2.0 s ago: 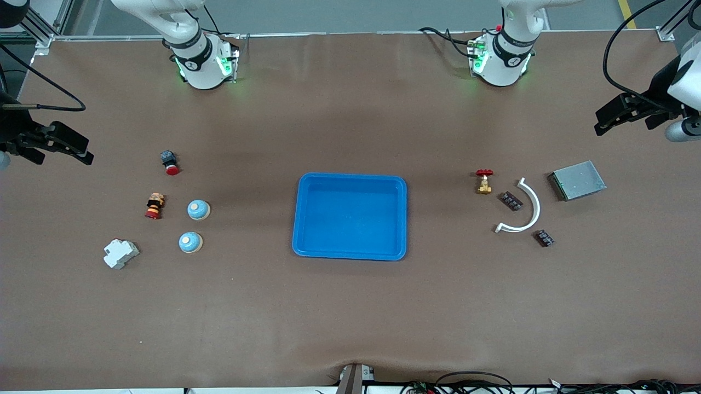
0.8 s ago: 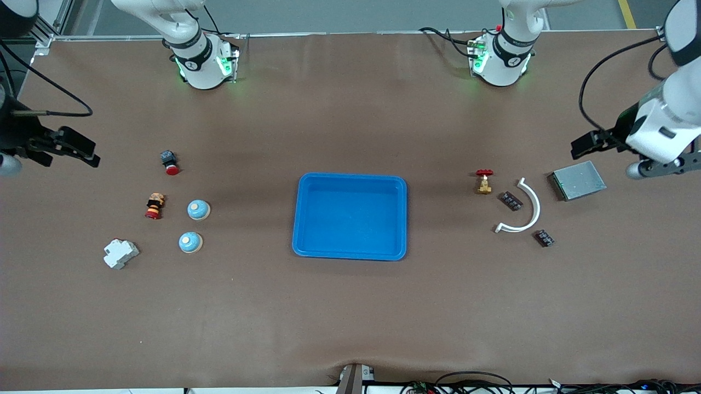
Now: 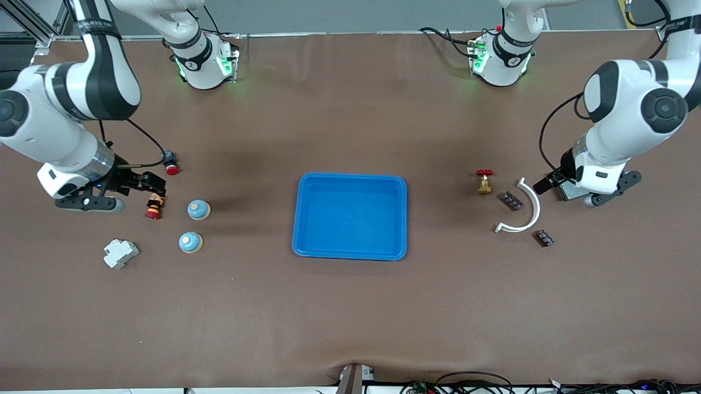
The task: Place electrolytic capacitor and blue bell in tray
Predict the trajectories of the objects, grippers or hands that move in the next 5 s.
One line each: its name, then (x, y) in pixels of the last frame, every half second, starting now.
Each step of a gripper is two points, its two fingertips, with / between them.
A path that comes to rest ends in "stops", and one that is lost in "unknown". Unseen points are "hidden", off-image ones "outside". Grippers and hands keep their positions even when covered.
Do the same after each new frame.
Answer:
blue bell: (198, 209) (198, 209) (198, 209) (198, 209) (198, 209) (204, 209) (230, 207) (269, 204) (308, 201) (319, 201) (326, 202)
black electrolytic capacitor: (510, 201) (510, 201) (510, 201) (510, 201) (507, 203) (482, 203) (444, 200) (415, 203) (386, 206) stops
robot's left gripper: (537, 191)/(563, 174) (518, 200)/(537, 184) (509, 205)/(522, 193) (506, 206)/(514, 199) (509, 211)/(515, 205) (481, 206)/(488, 199) (417, 203)/(424, 196) (382, 207)/(388, 200) (383, 209)/(388, 201) (377, 211)/(385, 199) (395, 236)/(411, 210)
robot's right gripper: (130, 193)/(164, 194) (153, 198)/(183, 198) (173, 209)/(201, 209) (183, 212)/(210, 212) (188, 212)/(211, 212) (193, 212)/(211, 211) (219, 205)/(239, 207) (269, 195)/(288, 200) (301, 196)/(318, 203) (315, 201)/(332, 208) (319, 199)/(336, 206)

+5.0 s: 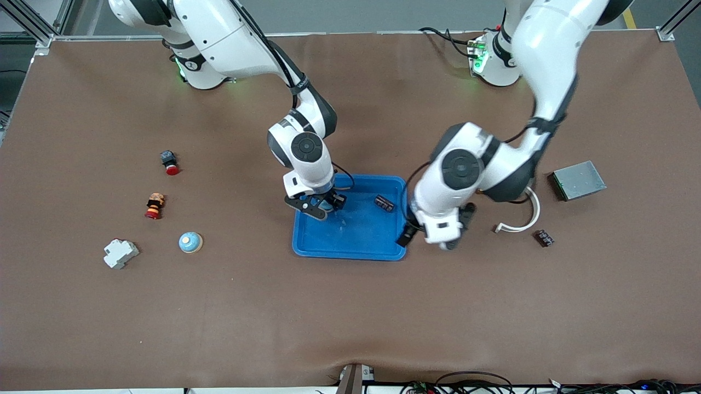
robot's left gripper: (402, 239)/(418, 212) (482, 253)/(501, 227) (539, 249)/(558, 225) (548, 247)/(568, 225) (550, 246)/(570, 225) (547, 246)/(569, 226) (545, 247)/(567, 227) (544, 248)/(565, 228) (541, 245)/(559, 228) (540, 240)/(549, 232) (544, 246)/(551, 239)
robot's right gripper: (319, 199)/(336, 207) (315, 198)/(340, 209) (313, 199)/(340, 210) (244, 234)/(275, 241) (202, 246)/(234, 249) (169, 252)/(200, 251) (167, 252)/(197, 250) (165, 250)/(194, 248) (170, 246)/(199, 244) (174, 245)/(202, 242) (178, 245)/(202, 243)

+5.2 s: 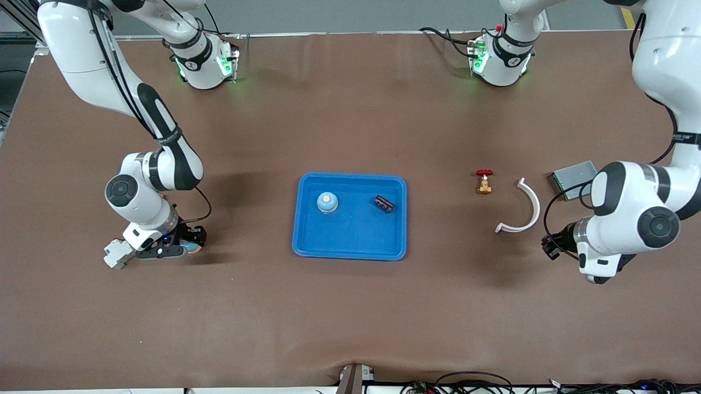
blue bell: (191, 242) (202, 243) (232, 239) (269, 230) (304, 221) (316, 224) (320, 227) stops
black electrolytic capacitor: (550, 245) (499, 244) (448, 243) (415, 238) (384, 233) stops
robot's left gripper: (545, 246)/(553, 239) (501, 243)/(508, 234) (445, 245)/(453, 237) (405, 240)/(412, 232) (381, 234)/(387, 226) (378, 230)/(384, 222) (379, 248)/(396, 226) (454, 256)/(481, 235) (521, 224)/(556, 203) (556, 194)/(599, 180) (626, 141)/(678, 131)
robot's right gripper: (181, 245)/(201, 244) (188, 246)/(208, 244) (222, 240)/(242, 241) (265, 227)/(285, 232) (294, 218)/(313, 225) (306, 219)/(325, 227) (311, 222)/(329, 230) (314, 227)/(332, 235) (310, 225)/(334, 235) (306, 223)/(332, 235) (298, 227)/(326, 239)

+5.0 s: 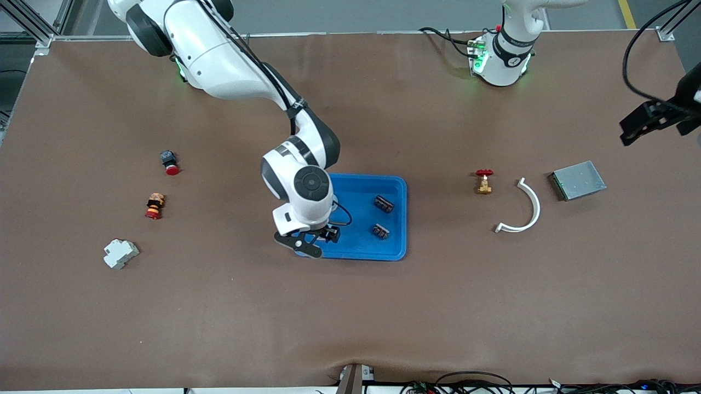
robot's left gripper: (624, 143)/(675, 133) (620, 120)/(670, 115) (620, 116)/(669, 112) (608, 108)/(656, 105) (603, 110)/(650, 107) (616, 119)/(665, 115) (613, 114)/(662, 109) (611, 122)/(657, 117) (621, 127)/(669, 122) (613, 144)/(659, 139) (610, 150)/(656, 146)
robot's right gripper: (299, 227)/(327, 239) (265, 241)/(297, 249) (205, 244)/(240, 248) (137, 242)/(176, 240) (72, 223)/(116, 220) (40, 203)/(86, 201) (23, 188)/(70, 190) (21, 173)/(67, 176) (30, 166)/(75, 170) (25, 166)/(70, 170) (7, 162)/(56, 166)

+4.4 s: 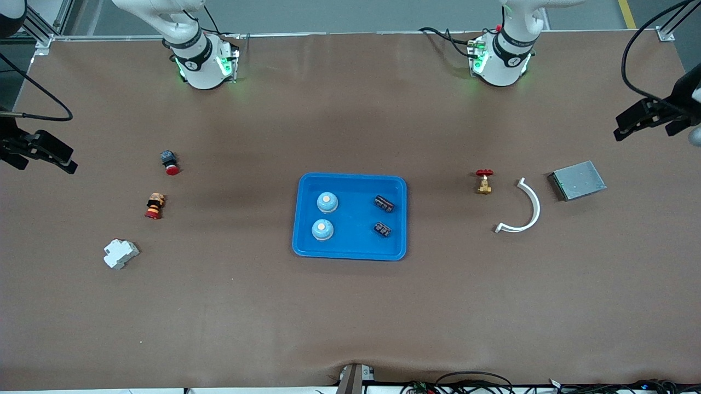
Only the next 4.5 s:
robot's left gripper: (617, 138)/(664, 134) (609, 151)/(654, 147) (611, 149)/(657, 145) (611, 147)/(658, 143) (615, 146)/(663, 142) (618, 141)/(666, 137) (616, 138)/(664, 133) stops
robot's right gripper: (28, 167)/(73, 170) (9, 163)/(57, 167) (6, 161)/(55, 165) (6, 161)/(55, 165) (11, 163)/(60, 166) (13, 162)/(62, 166) (34, 155)/(79, 158) (45, 154)/(88, 156) stops

